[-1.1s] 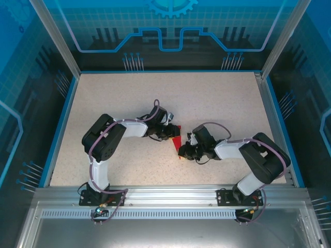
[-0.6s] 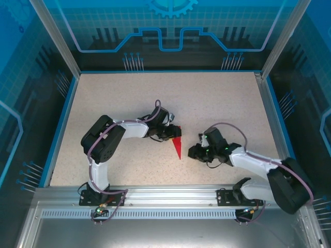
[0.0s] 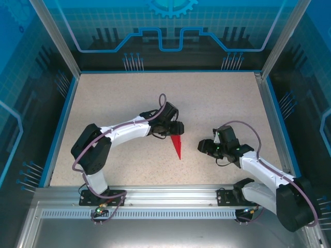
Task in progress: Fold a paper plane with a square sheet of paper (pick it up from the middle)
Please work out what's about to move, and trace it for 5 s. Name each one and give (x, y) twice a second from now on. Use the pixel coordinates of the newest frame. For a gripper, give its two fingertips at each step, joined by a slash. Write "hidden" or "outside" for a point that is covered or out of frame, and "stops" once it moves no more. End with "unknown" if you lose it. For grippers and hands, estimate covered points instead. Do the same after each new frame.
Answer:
robot's left gripper: (171, 131)/(181, 131) (169, 135)/(179, 134) (167, 138)/(173, 137) (163, 138)/(164, 138) (163, 135)/(173, 133) (166, 136)/(167, 136) (163, 133)/(171, 130) (169, 133)/(173, 132) (167, 136)/(167, 136) stops
robot's right gripper: (199, 147)/(206, 150) (196, 146)/(203, 149) (192, 144)/(199, 147) (181, 143)/(188, 145) (184, 140)/(191, 142) (177, 140)/(184, 142) (176, 140)/(182, 141) (180, 139)/(186, 141) (175, 141)/(181, 142) (173, 143)/(177, 143) (174, 145)/(175, 145)

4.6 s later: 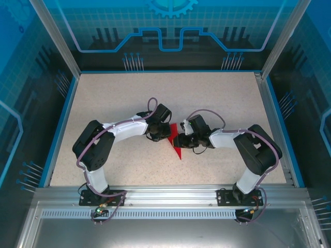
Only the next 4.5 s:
red folded paper plane: (174, 138) (175, 130) (176, 122) (177, 127) (176, 127) (180, 125) stops
robot's left gripper: (166, 136)/(167, 136) (164, 136)/(167, 135) (152, 131)/(158, 129) (148, 135)/(154, 132) (148, 135)/(154, 132) (142, 132)/(150, 129) (116, 128)/(130, 123) (100, 125)/(117, 120) (101, 122)/(117, 119) (103, 117)/(120, 115)
robot's right gripper: (173, 144)/(177, 144) (175, 145)/(175, 145) (179, 127)/(179, 127) (179, 133)/(181, 133) (178, 133)/(181, 133) (174, 124)/(185, 124) (208, 109)/(224, 111) (222, 120)/(238, 121) (216, 117)/(231, 116) (212, 117)/(229, 114)

